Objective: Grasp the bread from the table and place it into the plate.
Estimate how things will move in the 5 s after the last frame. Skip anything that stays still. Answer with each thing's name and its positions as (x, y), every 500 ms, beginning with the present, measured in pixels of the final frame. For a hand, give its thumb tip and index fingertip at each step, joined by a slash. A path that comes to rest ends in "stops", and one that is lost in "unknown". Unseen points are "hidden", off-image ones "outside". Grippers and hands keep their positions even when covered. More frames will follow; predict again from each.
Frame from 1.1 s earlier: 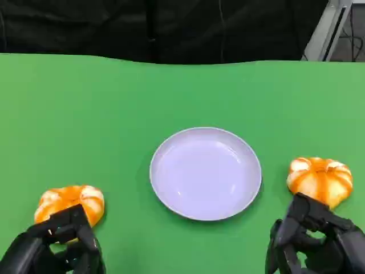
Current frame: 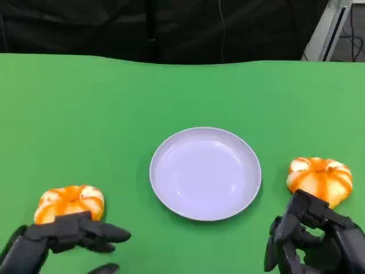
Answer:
left robot hand: (119, 267)/(131, 235) (84, 253)/(97, 199) (66, 249)/(78, 184) (77, 259)/(87, 199) (83, 254)/(90, 197) (85, 250)/(88, 193) (87, 253)/(86, 195) (87, 248)/(85, 192) (84, 241)/(85, 191) (82, 234)/(85, 192) (83, 231)/(85, 191)

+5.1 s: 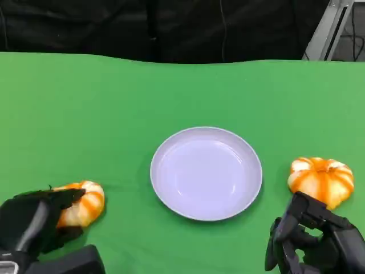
orange-striped bread bun: (73, 207) (99, 182) (124, 157) (150, 132) (183, 148) (209, 164) (206, 174) stops
left robot hand: (83, 230)/(86, 191) (107, 206)/(108, 169) (132, 183)/(131, 147) (156, 159)/(154, 126) (179, 170)/(189, 142) (198, 181)/(220, 150) (202, 185)/(226, 128) (204, 184)/(220, 115) (199, 182)/(204, 106) (171, 180)/(181, 128) (132, 204)/(130, 177)
right robot hand: (278, 219)/(276, 242) (278, 219)/(276, 242) (279, 219)/(276, 242) (279, 219)/(277, 241) (274, 222)/(272, 244) (271, 224)/(268, 245) (271, 224)/(268, 245) (272, 222)/(270, 243) stops

